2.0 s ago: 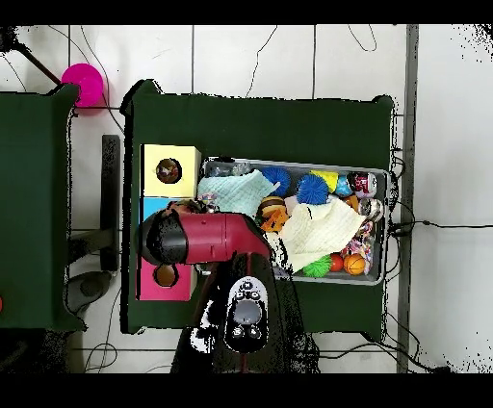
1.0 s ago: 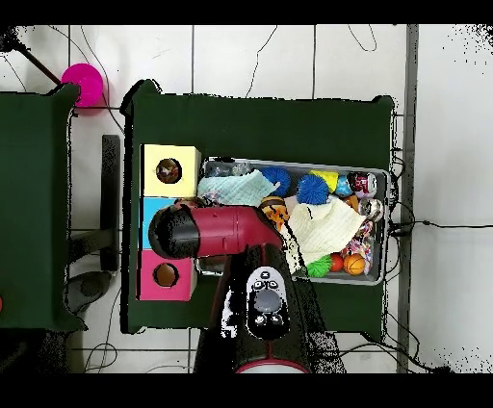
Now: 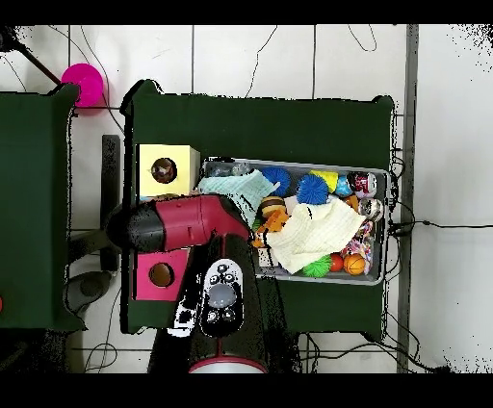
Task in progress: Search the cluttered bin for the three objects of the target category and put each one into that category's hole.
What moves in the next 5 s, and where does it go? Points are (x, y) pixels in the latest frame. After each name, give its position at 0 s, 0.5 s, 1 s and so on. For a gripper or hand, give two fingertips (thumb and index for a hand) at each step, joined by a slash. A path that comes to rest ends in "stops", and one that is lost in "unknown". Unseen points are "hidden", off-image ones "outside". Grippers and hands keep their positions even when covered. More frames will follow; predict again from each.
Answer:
gripper: (188, 203)/(188, 203) (184, 203)/(184, 203) (173, 202)/(173, 202) (159, 198)/(159, 198) (159, 196)/(159, 196) (158, 193)/(158, 193) (156, 187)/(156, 187) (150, 171)/(150, 171) (150, 161)/(150, 161) (156, 159)/(156, 159) (156, 159)/(156, 159)

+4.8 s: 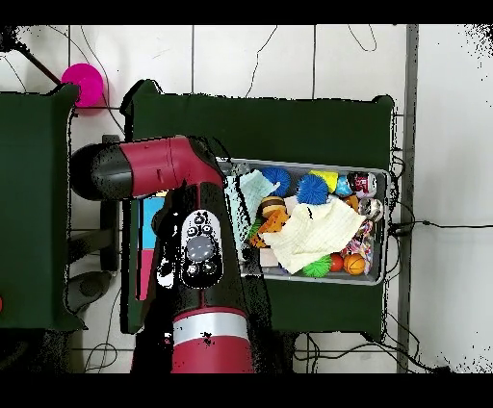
human hand: outside outside outside outside outside outside outside outside outside (45, 58)/(55, 65) (72, 73)/(80, 80)
gripper: (156, 158)/(156, 158) (157, 162)/(157, 162) (159, 169)/(159, 169) (162, 170)/(162, 170) (162, 170)/(162, 170) (162, 174)/(162, 174) (162, 176)/(162, 176) (162, 171)/(162, 171) stops

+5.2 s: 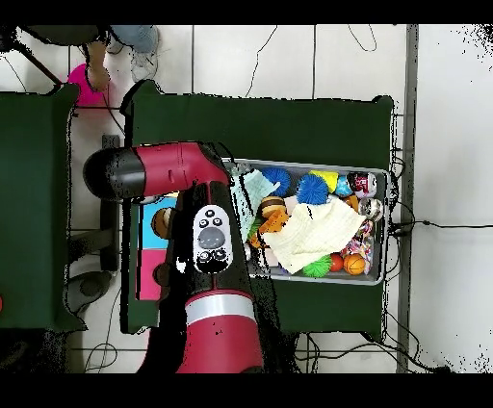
pink plastic container: (88, 85) (17, 56) hidden hidden hidden hidden hidden hidden hidden hidden hidden
human hand: (89, 83)/(96, 91) (16, 60)/(16, 74) (0, 120)/(0, 134) (0, 152)/(2, 166) (0, 151)/(2, 164) (0, 152)/(2, 166) outside outside outside outside outside
gripper: (163, 170)/(163, 170) (163, 170)/(163, 170) (163, 170)/(163, 170) (161, 170)/(167, 170) (159, 170)/(175, 170) (159, 171)/(175, 170) (156, 173)/(173, 172) (154, 174)/(171, 173) (157, 178)/(173, 178) stops

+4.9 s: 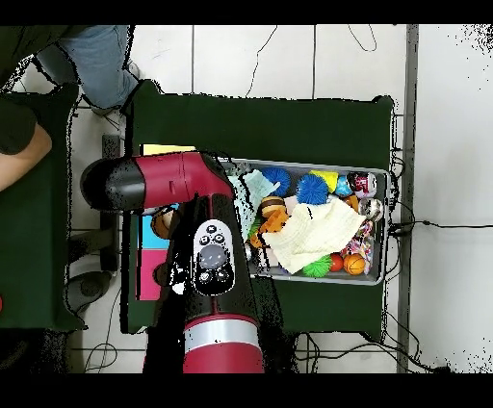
gripper: (157, 179)/(174, 179) (163, 179)/(168, 179) (166, 179)/(166, 179) (168, 179)/(168, 179) (176, 174)/(176, 174) (177, 171)/(177, 171) (175, 170)/(175, 170) (171, 169)/(171, 169) stops

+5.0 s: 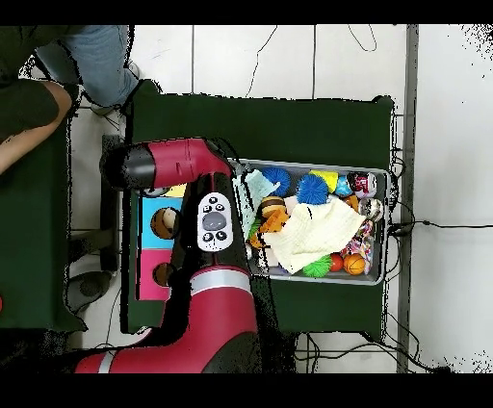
human hand: outside outside outside outside outside (0, 256)/(2, 264) (0, 250)/(1, 263) outside outside outside (0, 146)/(1, 159)
gripper: (171, 167)/(172, 167) (169, 168)/(181, 168) (168, 169)/(180, 169) (168, 169)/(179, 169) (166, 171)/(179, 171) (166, 172)/(179, 171) (172, 171)/(176, 171) (176, 170)/(176, 170) (167, 171)/(182, 170) (162, 168)/(178, 168) (164, 167)/(171, 167)

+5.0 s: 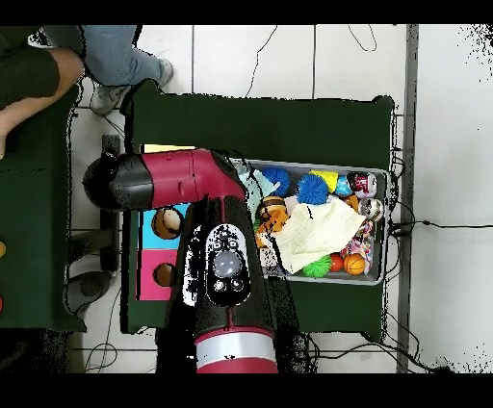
human hand: (0, 146)/(1, 159) (0, 104)/(5, 112) (4, 33)/(18, 39) outside outside outside outside outside outside outside outside
gripper: (167, 167)/(169, 167) (167, 166)/(167, 166) (168, 169)/(168, 169) (171, 174)/(171, 174) (172, 176)/(172, 176) (173, 173)/(173, 173) (175, 174)/(175, 174) (175, 173)/(175, 173) (172, 168)/(172, 168) (167, 164)/(167, 164) (164, 160)/(164, 160)

